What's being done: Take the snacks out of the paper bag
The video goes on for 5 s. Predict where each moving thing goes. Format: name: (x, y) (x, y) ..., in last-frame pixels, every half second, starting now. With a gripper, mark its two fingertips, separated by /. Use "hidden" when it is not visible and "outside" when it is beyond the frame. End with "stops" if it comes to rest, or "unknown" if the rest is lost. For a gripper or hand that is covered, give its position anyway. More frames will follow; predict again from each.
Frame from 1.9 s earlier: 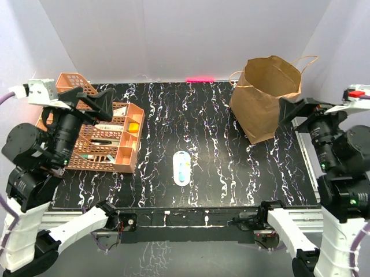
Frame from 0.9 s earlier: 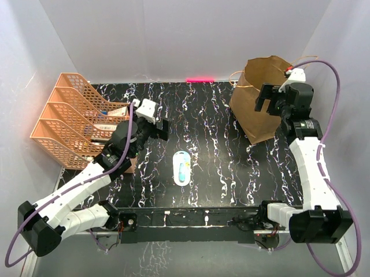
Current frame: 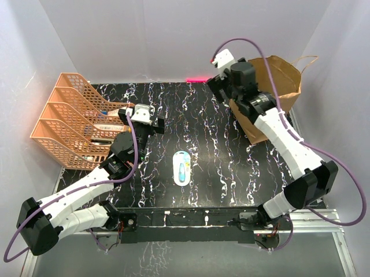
brown paper bag: (265, 97) (264, 97) (259, 99) (239, 103) (208, 105) (185, 107) (182, 106) stops
robot's left gripper: (138, 106)/(163, 111) (136, 106)/(161, 110) (135, 106)/(160, 110) (129, 104)/(155, 107) (115, 104)/(141, 104) (106, 105)/(133, 102) (110, 103)/(136, 99) (134, 92)/(158, 87) (130, 93)/(139, 79) (140, 84)/(142, 78) (141, 71)/(142, 70)
robot's right gripper: (219, 89)/(240, 76) (231, 86)/(243, 79) (226, 76)/(228, 76) (184, 81)/(185, 80) (153, 80)/(154, 79) (136, 75)/(137, 75) (147, 74)/(168, 67) (205, 90)/(230, 84) (217, 98)/(243, 93) (214, 99)/(239, 94) (206, 97)/(232, 92)

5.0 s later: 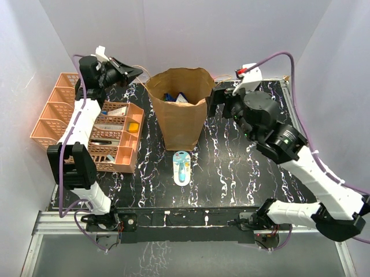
brown paper bag: (180, 106) (172, 104) (172, 96) (174, 96) (187, 105) (191, 110) (191, 116) (191, 123) (193, 127) (194, 131) (194, 133)
blue snack packet with white labels: (182, 103) (179, 103) (177, 98) (177, 95) (186, 103) (189, 107) (190, 113) (191, 119) (191, 124) (193, 130) (193, 133)
dark blue chip packet: (171, 102) (170, 97) (169, 90) (169, 89) (179, 98) (183, 103) (185, 110) (187, 116) (188, 121) (190, 127) (190, 129)
robot's left gripper: (141, 71)/(142, 70) (142, 54)/(143, 53) (151, 43)/(151, 42) (163, 55)/(163, 55) (185, 72)/(185, 72) (201, 87)/(201, 87) (204, 90)/(205, 90) (204, 95)/(205, 95) (204, 110)/(205, 110) (205, 116)/(205, 116) (204, 116)/(204, 116)
robot's right gripper: (206, 97)/(232, 92) (223, 79)/(246, 82) (205, 91)/(223, 92) (210, 112)/(226, 112) (219, 122)/(236, 121) (217, 118)/(233, 115) (197, 132)/(205, 131) (176, 152)/(181, 150) (193, 150)/(204, 142) (203, 146)/(206, 140) (203, 138)/(206, 132)

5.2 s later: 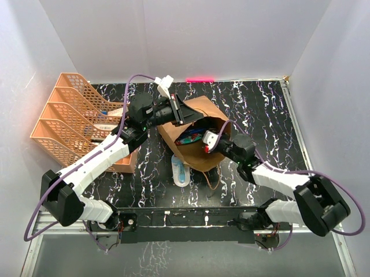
blue snack packet with white labels: (193, 133) (193, 133) (193, 135) (193, 135) (193, 135) hidden (193, 134) (203, 136) (239, 113) (256, 102) (253, 107)
robot's left gripper: (203, 116)/(204, 116) (202, 112)/(203, 112) (201, 112)/(201, 112) (200, 113)/(201, 113) (200, 112)/(201, 112) (199, 112)/(199, 111) (195, 109)/(196, 109) (189, 104)/(189, 104) (186, 104)/(187, 103) (185, 106)/(186, 106) (185, 107)/(186, 107)
robot's right gripper: (201, 134)/(204, 130) (195, 135)/(197, 131) (194, 140)/(196, 133) (190, 134)/(192, 127) (188, 133)/(189, 126) (187, 127)/(187, 126) (195, 132)/(195, 131) (207, 142)/(207, 140) (242, 119)/(244, 118) (258, 102)/(260, 102) (243, 101)/(244, 101)

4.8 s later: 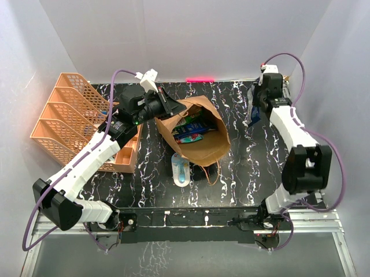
blue snack packet with white labels: (254, 106) (251, 108) (247, 109) stops
robot's right gripper: (255, 99)/(256, 99) (247, 109)/(248, 109) (250, 109)/(251, 109) (255, 98)/(268, 104) (224, 127)/(239, 124) (216, 161)/(218, 144) (204, 158)/(202, 147) (202, 139)/(201, 133) (204, 132)/(203, 128) (202, 129)/(201, 124) (196, 129)/(195, 125)

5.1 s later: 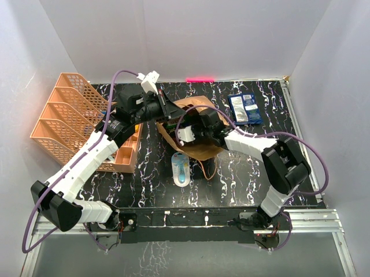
brown paper bag: (193, 128) (191, 134) stops
dark blue chip packet: (187, 128) (185, 135) (189, 142) (203, 124) (226, 112) (250, 100) (243, 99) (246, 105) (244, 107) (241, 107) (241, 107)
robot's right gripper: (195, 128)/(194, 126) (195, 128)/(195, 127) (200, 141)/(200, 140) (223, 125)/(224, 124) (248, 91)/(250, 91) (251, 100)/(252, 100) (245, 99)/(245, 99) (248, 107)/(249, 108) (252, 115)/(252, 115) (245, 112)/(245, 112) (249, 105)/(258, 111)

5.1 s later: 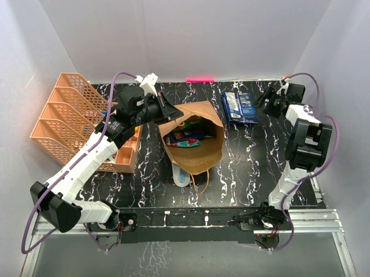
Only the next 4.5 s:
robot's right gripper: (253, 105)/(264, 111) (239, 133)/(252, 138) (221, 140)/(232, 127) (201, 166)/(204, 145) (190, 151)/(192, 138) (197, 137)/(199, 128) (196, 139)/(198, 129) (197, 137)/(199, 128) (191, 131)/(193, 123) (195, 130)/(197, 122)

